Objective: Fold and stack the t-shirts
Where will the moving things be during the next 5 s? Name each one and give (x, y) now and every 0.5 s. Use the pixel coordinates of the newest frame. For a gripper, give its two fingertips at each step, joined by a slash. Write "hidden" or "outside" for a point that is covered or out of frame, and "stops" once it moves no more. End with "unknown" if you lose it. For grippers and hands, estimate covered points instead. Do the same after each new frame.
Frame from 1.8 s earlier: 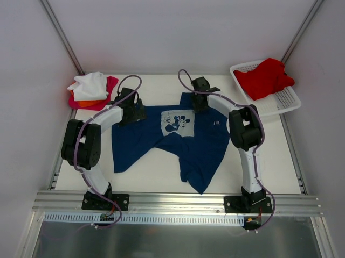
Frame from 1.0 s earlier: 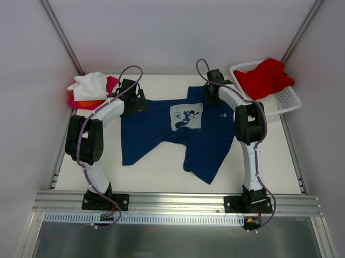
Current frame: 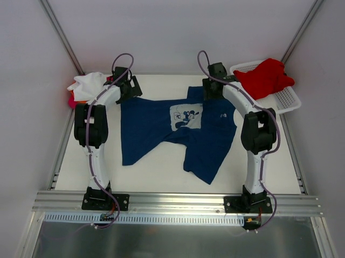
robot's left gripper: (125, 101)/(140, 95) (129, 115)/(145, 110) (132, 111)/(147, 106) (132, 111)/(147, 105) (132, 110)/(147, 105) (132, 110)/(147, 105) (128, 110)/(143, 104) (126, 109)/(141, 103) (124, 92)/(138, 86) (121, 91)/(131, 86) (123, 88)/(131, 84)
robot's right gripper: (208, 99)/(218, 98) (194, 117)/(205, 115) (194, 129)/(206, 127) (195, 147)/(207, 145) (193, 151)/(203, 150) (193, 157)/(204, 156) (210, 170)/(223, 170) (214, 169)/(227, 169) (195, 124)/(208, 124) (199, 98)/(210, 99) (197, 98)/(208, 99)

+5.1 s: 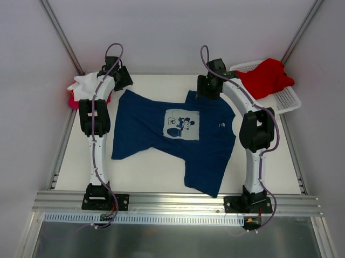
robot's left gripper: (123, 88)/(131, 84) (123, 91)/(132, 86) (127, 90)/(130, 88) (128, 89)/(129, 89) (129, 91)/(129, 91) stops
robot's right gripper: (197, 98)/(208, 99) (197, 99)/(208, 100) (199, 94)/(209, 96) (198, 97)/(207, 99) (193, 95)/(201, 98) (197, 89)/(204, 93) (210, 88)/(217, 92) (212, 89)/(219, 93) (212, 87)/(218, 91) (211, 87)/(216, 92) (214, 90)/(221, 94)

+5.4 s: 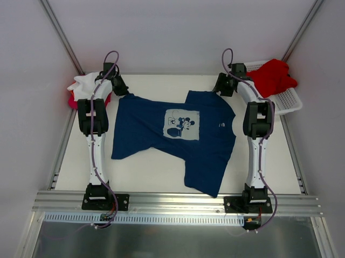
blue Mickey Mouse t-shirt: (178, 135) (178, 135) (178, 135) (178, 135) (178, 133) (176, 127) (176, 131) (177, 135) (177, 138) stops
robot's left gripper: (129, 93)/(129, 93) (129, 93)/(129, 93) (129, 93)/(129, 93) (129, 93)/(129, 93) (125, 81)/(126, 81) (121, 78)/(121, 78) (117, 85)/(118, 85) (115, 93)/(116, 92) (114, 102)/(115, 101) (115, 108)/(115, 108) (114, 112)/(115, 111)
robot's right gripper: (213, 92)/(221, 95) (211, 89)/(218, 92) (212, 91)/(215, 92) (213, 93)/(213, 93) (214, 87)/(214, 87) (219, 81)/(219, 81) (222, 89)/(222, 89) (223, 95)/(223, 95) (226, 107)/(226, 107) (222, 116)/(222, 116) (219, 124)/(219, 124)

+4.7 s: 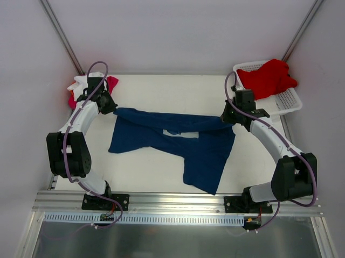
robot's left gripper: (114, 109)/(115, 109) (115, 113)/(115, 113) (115, 120)/(115, 120) (114, 122)/(114, 122) (114, 125)/(114, 125) (108, 130)/(121, 124) (119, 115)/(132, 109) (124, 116)/(137, 111) (124, 119)/(137, 114) stops
robot's right gripper: (221, 118)/(221, 118) (220, 126)/(220, 126) (224, 131)/(224, 131) (225, 137)/(225, 137) (225, 143)/(225, 144) (225, 144)/(229, 145) (213, 127)/(217, 128) (209, 121)/(212, 121) (209, 124)/(212, 125) (212, 127)/(216, 128) (212, 127)/(215, 128)

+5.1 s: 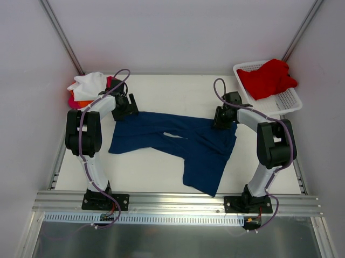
robot's left gripper: (124, 119)/(137, 114) (125, 119)/(138, 114) (125, 119)/(139, 115) (126, 121)/(139, 116) (126, 121)/(139, 116) (126, 123)/(139, 119) (120, 128)/(135, 123) (114, 151)/(128, 145) (106, 157)/(120, 151) (110, 152)/(123, 146) (113, 154)/(126, 147)
robot's right gripper: (212, 128)/(215, 129) (212, 130)/(212, 130) (213, 125)/(213, 125) (213, 140)/(213, 140) (206, 149)/(206, 149) (210, 155)/(213, 155) (214, 160)/(218, 160) (214, 160)/(218, 160) (215, 158)/(219, 158) stops

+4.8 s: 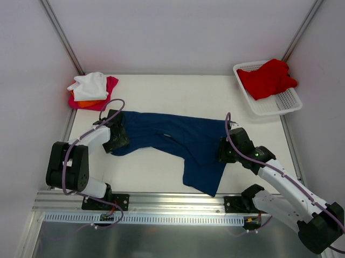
robot's left gripper: (113, 151)/(125, 146) (110, 152)/(122, 145) (110, 160)/(119, 154) (110, 159)/(117, 154) (110, 154)/(118, 149) (113, 154)/(115, 153) stops
robot's right gripper: (217, 156)/(221, 156) (216, 158)/(220, 158) (216, 160)/(220, 160) (218, 159)/(222, 160) (217, 160)/(221, 160) (218, 159)/(221, 160) (218, 163)/(222, 164) (217, 169)/(223, 170) (221, 179)/(226, 181) (216, 183)/(222, 185) (213, 182)/(219, 184)

